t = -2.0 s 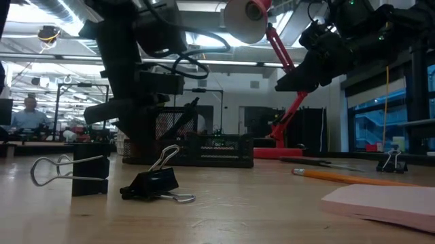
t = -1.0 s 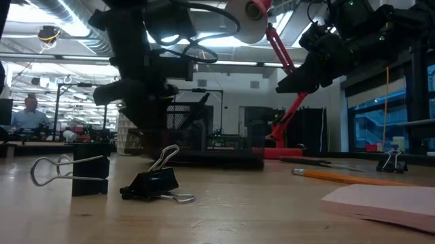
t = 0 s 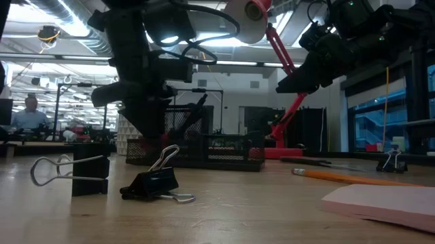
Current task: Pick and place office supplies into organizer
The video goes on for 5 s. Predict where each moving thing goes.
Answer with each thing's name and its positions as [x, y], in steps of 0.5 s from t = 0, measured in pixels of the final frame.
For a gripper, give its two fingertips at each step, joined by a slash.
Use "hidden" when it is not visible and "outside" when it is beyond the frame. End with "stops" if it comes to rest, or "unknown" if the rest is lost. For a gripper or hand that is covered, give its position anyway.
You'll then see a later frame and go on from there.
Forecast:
red eraser: [154, 141] [154, 141] [154, 140] [154, 133] [155, 125] [155, 123] [155, 123] [155, 124] [156, 124] [156, 123] [160, 124]
robot's left gripper: [161, 145]/[158, 147] [160, 146]/[159, 147] [160, 144]/[159, 145] [163, 129]/[162, 130] [162, 128]/[161, 129] [164, 128]/[161, 129] [164, 128]/[160, 130] [166, 126]/[162, 129] [169, 125]/[158, 130] [169, 125]/[158, 130] [175, 124]/[169, 127]

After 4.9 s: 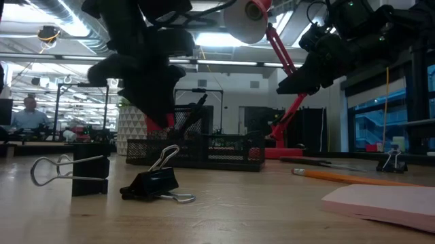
red eraser: [160, 122] [163, 131] [166, 131] [166, 131] [167, 150] [167, 156] stops
black binder clip: [79, 169] [79, 169] [79, 169] [79, 169] [79, 169] [79, 169] [79, 169] [79, 169] [79, 169] [79, 169] [90, 167]
robot's left gripper: [173, 125]/[166, 128] [175, 132]/[170, 136] [178, 133]/[174, 136] [178, 133]/[174, 136] [177, 136]/[173, 140] [181, 125]/[176, 128] [161, 74]/[143, 65] [92, 125]/[60, 121] [81, 180]/[49, 188] [90, 176]/[64, 182] [75, 184]/[75, 184]

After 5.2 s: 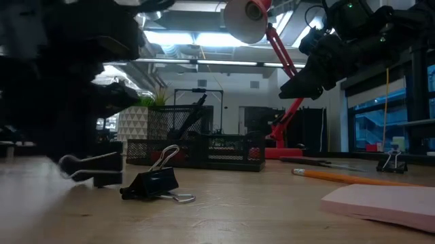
black binder clip: [98, 165] [155, 106] [167, 125] [162, 131] [156, 136] [158, 140] [166, 146] stops
robot's left gripper: [85, 178]/[85, 178] [146, 118]/[146, 118] [158, 130]/[158, 130] [151, 135]/[151, 135] [144, 142]/[144, 142] [147, 141]/[145, 142] [153, 137]/[149, 140] [162, 112]/[156, 113] [171, 66]/[159, 61] [192, 46]/[181, 40] [217, 46]/[210, 44]
robot's right gripper: [281, 90]/[279, 96] [282, 90]/[279, 96] [282, 91]/[279, 96] [282, 91]/[280, 96] [283, 92]/[280, 97] [283, 93]/[280, 97] [283, 93]/[280, 98] [283, 93]/[280, 98] [283, 93]/[280, 97] [284, 94]/[281, 99] [287, 99]/[284, 104]

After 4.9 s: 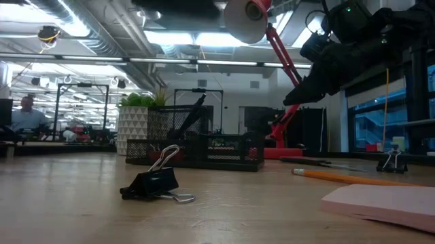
black binder clip: [156, 180] [156, 180] [156, 180] [157, 180] [160, 180] [167, 181] [171, 169] [143, 110] [145, 75] [149, 73] [155, 108]
robot's left gripper: [217, 20]/[209, 14] [212, 70]/[208, 70] [181, 112]/[173, 121] [161, 134]/[155, 143] [172, 141]/[169, 150] [175, 169]/[173, 182] [181, 167]/[181, 169] [160, 102]/[160, 102] [159, 74]/[159, 74] [161, 70]/[161, 70] [167, 104]/[167, 104]
robot's right gripper: [287, 99]/[284, 103] [289, 102]/[286, 106] [299, 118]/[296, 123] [297, 115]/[294, 119] [297, 115]/[294, 119] [297, 115]/[294, 120] [297, 115]/[294, 120] [297, 115]/[294, 120] [297, 116]/[294, 119] [296, 114]/[292, 117] [294, 111]/[291, 115]

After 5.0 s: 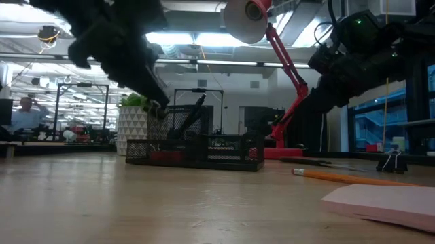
black binder clip: [155, 108] [160, 124] [157, 137] [157, 143] [158, 146] stops
robot's left gripper: [167, 104]/[167, 104] [169, 121]/[169, 121] [166, 132]/[166, 132] [166, 130]/[166, 130] [166, 130]/[166, 131] [165, 105]/[164, 105] [158, 84]/[156, 84] [141, 73]/[139, 72] [141, 78]/[141, 78] [140, 75]/[137, 74] [141, 76]/[137, 73]
robot's right gripper: [294, 111]/[291, 115] [293, 110]/[292, 116] [293, 110]/[292, 116] [293, 110]/[292, 116] [293, 110]/[292, 116] [293, 109]/[292, 116] [293, 109]/[292, 116] [292, 108]/[292, 116] [283, 102]/[286, 108] [286, 132]/[294, 136] [291, 151]/[301, 152]

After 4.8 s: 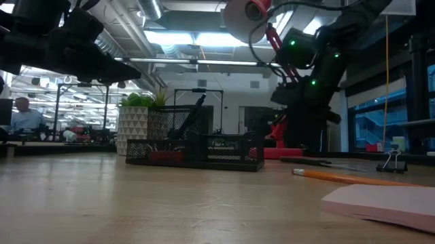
scissors with dark handles: [318, 163] [318, 163] [318, 163] [318, 163] [319, 163] [312, 154] [295, 125] [246, 63] [213, 49] [187, 49] [174, 79]
robot's left gripper: [141, 75]/[137, 73] [141, 76]/[137, 74] [141, 76]/[137, 74] [140, 76]/[137, 74] [140, 76]/[137, 74] [140, 76]/[137, 74] [140, 77]/[137, 75] [140, 77]/[137, 75] [139, 80]/[136, 78] [139, 81]/[136, 79] [138, 84]/[135, 82]
robot's right gripper: [286, 146]/[296, 148] [288, 155]/[299, 155] [289, 165]/[300, 165] [290, 165]/[297, 165] [291, 165]/[294, 164] [286, 153]/[289, 153] [271, 122]/[274, 123] [225, 40]/[227, 43] outside/[216, 3] [184, 5]/[187, 7] [162, 41]/[165, 41]

